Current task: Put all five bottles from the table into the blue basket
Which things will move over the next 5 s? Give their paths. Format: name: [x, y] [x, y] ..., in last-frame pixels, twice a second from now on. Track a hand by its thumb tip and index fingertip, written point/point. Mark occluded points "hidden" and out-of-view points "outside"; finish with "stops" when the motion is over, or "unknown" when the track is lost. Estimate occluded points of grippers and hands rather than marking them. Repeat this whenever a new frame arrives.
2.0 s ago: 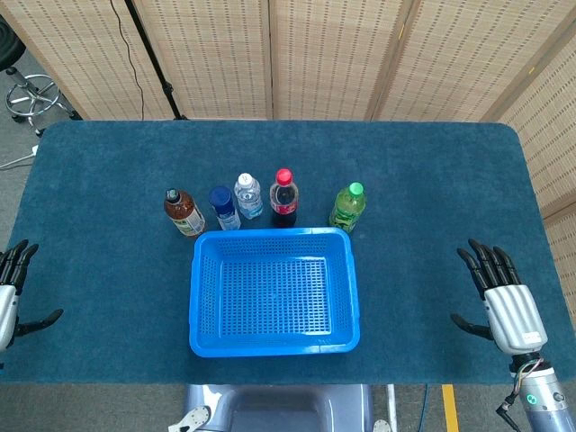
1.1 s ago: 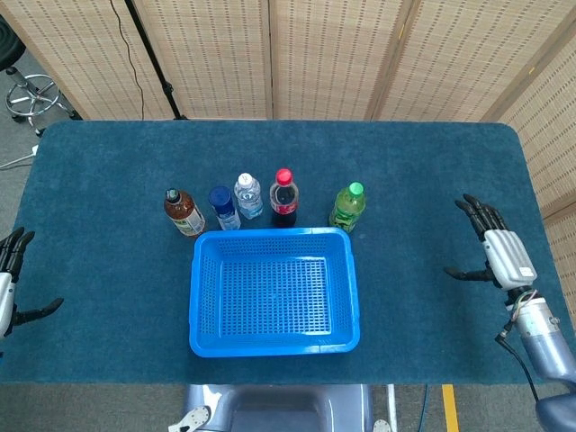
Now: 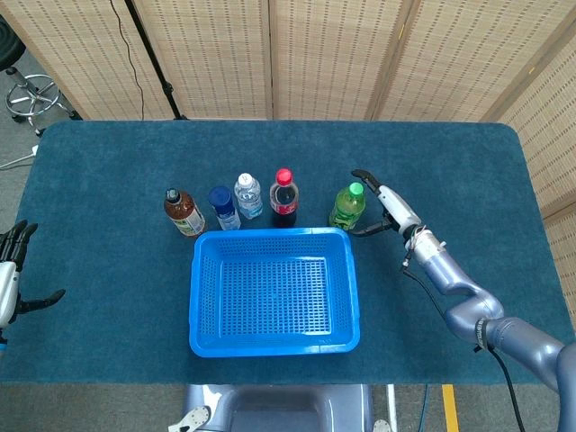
green soda bottle: [347, 208] [348, 208] [352, 203] [340, 233] [326, 258] [316, 267] stops
cola bottle with red cap: [284, 200] [284, 200] [284, 200] [284, 200] [284, 200] [284, 200] [284, 200] [284, 200] [284, 200] [285, 199] [303, 187]
left robot hand: [65, 291]/[38, 224] [63, 289]/[34, 223] [63, 292]/[35, 224] [64, 295]/[36, 227] [61, 295]/[31, 228] [59, 296]/[30, 229] [61, 297]/[32, 229] [61, 291]/[32, 225] [58, 286]/[27, 221] stops
right robot hand: [349, 231]/[352, 173] [336, 219]/[339, 171] [339, 207]/[347, 179] [326, 244]/[331, 211] [312, 269]/[314, 237] [328, 274]/[320, 205] [347, 230]/[347, 164] [301, 234]/[298, 175] [285, 217]/[281, 165] [275, 209]/[284, 167] [291, 196]/[302, 158]

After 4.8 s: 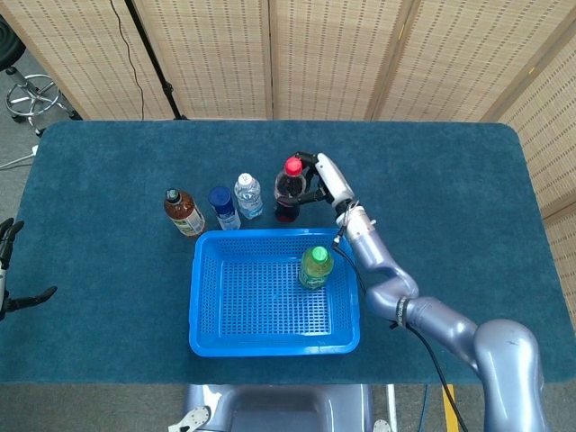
green soda bottle: [315, 268] [315, 268] [314, 269] [312, 269] [315, 271] [314, 270] [314, 271] [313, 273] [307, 269] [298, 262] [298, 262]
cola bottle with red cap: [290, 191] [323, 182] [333, 240] [337, 288] [311, 287] [313, 304] [319, 314] [325, 309] [306, 307] [281, 312] [278, 314]
left robot hand: [56, 287]/[24, 221] [57, 293]/[25, 225] [56, 294]/[24, 226] [57, 295]/[24, 228] [58, 295]/[25, 229] [58, 295]/[25, 229] [58, 296]/[26, 229] [59, 292]/[27, 225] [76, 275]/[47, 205] [121, 248]/[100, 181] [164, 235]/[148, 174]
right robot hand: [278, 199]/[290, 160] [311, 193]/[320, 154] [325, 257]/[325, 215] [331, 311]/[325, 266] [307, 305]/[301, 266] [307, 323]/[299, 282] [318, 331]/[304, 277] [364, 315]/[347, 242] [424, 303]/[419, 233] [449, 312]/[452, 245] [448, 310]/[453, 243]

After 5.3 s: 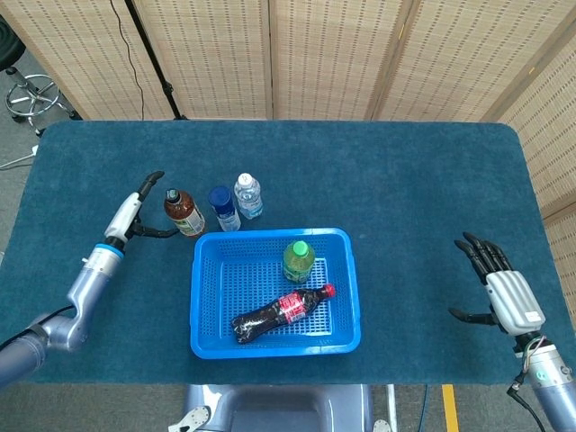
brown bottle with pale label: [184, 213] [182, 208] [168, 205] [189, 245] [238, 272] [241, 282] [231, 277] stops
white bottle with blue cap: [225, 209] [225, 209] [225, 209] [225, 209] [225, 209] [225, 209] [225, 209] [225, 209] [225, 209] [223, 208] [214, 202]
left robot hand: [178, 230]/[164, 173] [194, 217]/[189, 184] [181, 215]/[177, 188] [201, 261]/[207, 231] [247, 293]/[257, 248] [230, 296]/[236, 225] [173, 254]/[161, 181] [175, 226]/[159, 163] [215, 221]/[203, 165] [233, 218]/[224, 171] [224, 204]/[224, 182]
right robot hand: [448, 309]/[455, 241] [447, 310]/[452, 242] [444, 312]/[448, 245] [443, 312]/[447, 244] [445, 311]/[450, 242] [442, 313]/[446, 245] stops

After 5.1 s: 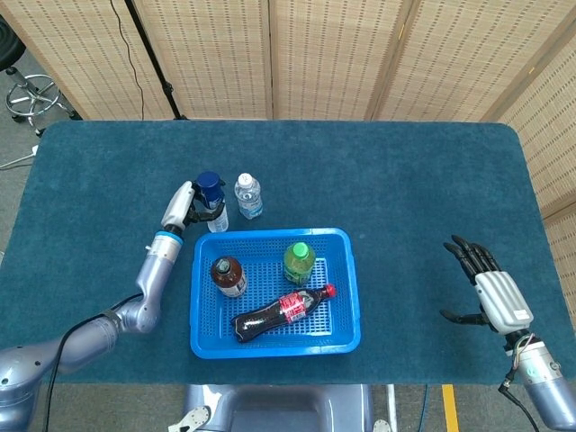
white bottle with blue cap: [213, 202] [174, 184] [166, 218] [228, 290] [279, 310] [317, 321] [325, 320] stops
clear water bottle: [248, 196] [248, 196] [248, 196] [248, 196] [248, 196] [248, 196] [248, 196] [248, 196] [248, 196] [249, 194] [249, 184]
left robot hand: [223, 202]/[224, 184] [185, 186]/[188, 162] [179, 226]/[188, 198] [240, 305]/[257, 278] [279, 324]/[297, 284] [270, 325]/[296, 254] [219, 243]/[217, 160] [213, 209]/[206, 141] [233, 208]/[227, 147] [245, 204]/[240, 155] [253, 192]/[251, 156]

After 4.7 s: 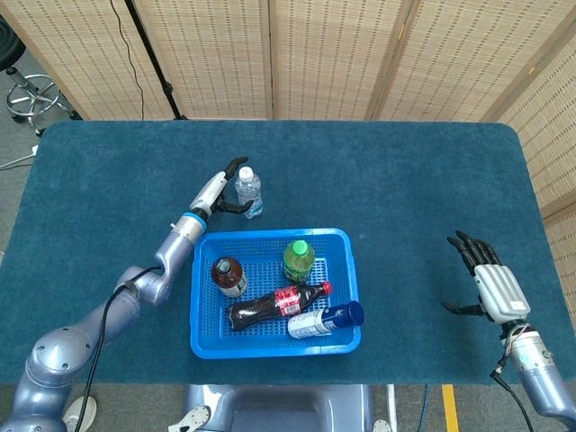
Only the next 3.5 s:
clear water bottle: [249, 193] [248, 177] [249, 175] [255, 273] [277, 301] [277, 294] [279, 285] [281, 278]
left robot hand: [252, 201]/[248, 158] [255, 185]/[254, 154] [253, 187]/[263, 146] [254, 293]/[282, 250] [266, 321]/[301, 269] [251, 309]/[278, 249] [195, 294]/[208, 231] [126, 283]/[124, 221]

